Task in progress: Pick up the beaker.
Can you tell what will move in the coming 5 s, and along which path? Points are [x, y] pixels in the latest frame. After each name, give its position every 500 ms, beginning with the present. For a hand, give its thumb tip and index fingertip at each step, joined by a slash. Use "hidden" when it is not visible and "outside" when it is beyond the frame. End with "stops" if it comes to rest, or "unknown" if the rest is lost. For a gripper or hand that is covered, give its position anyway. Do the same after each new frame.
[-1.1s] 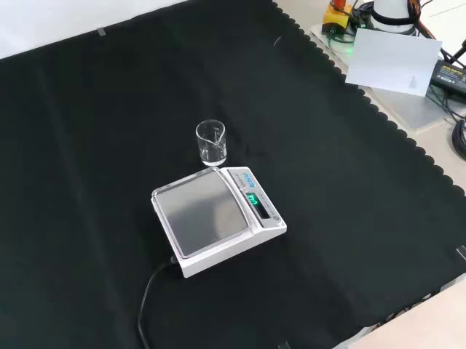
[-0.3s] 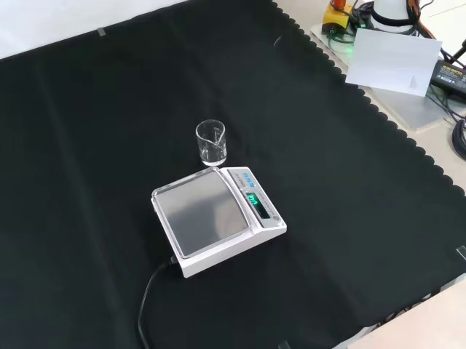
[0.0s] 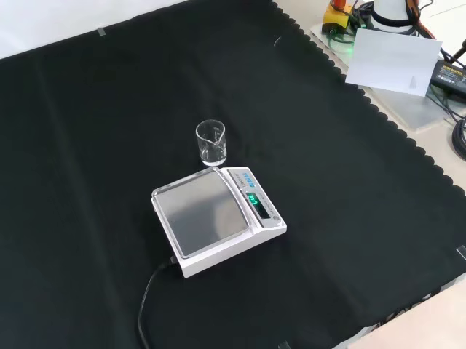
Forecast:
white robot hand: outside [257, 18]/[195, 1] [246, 51]/[183, 38] [250, 69]/[187, 59] [253, 88]/[191, 80] [255, 107]/[194, 102] [254, 126]/[194, 124] [249, 140]/[190, 140] [247, 146]/[189, 147] [239, 148]/[196, 151] [239, 147]/[203, 147]

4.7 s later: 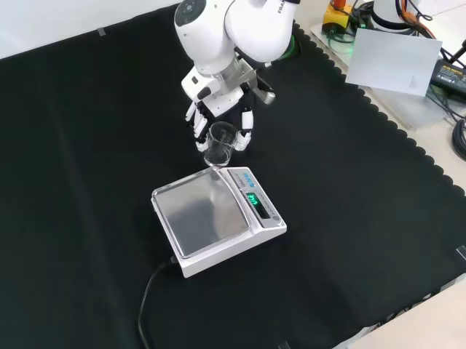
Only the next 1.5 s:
clear glass beaker: [220, 145] [220, 142] [216, 129] [216, 114]
white robot hand: [239, 148]/[202, 149] [239, 147]/[203, 146] [236, 135]/[199, 132] [237, 121]/[199, 116]

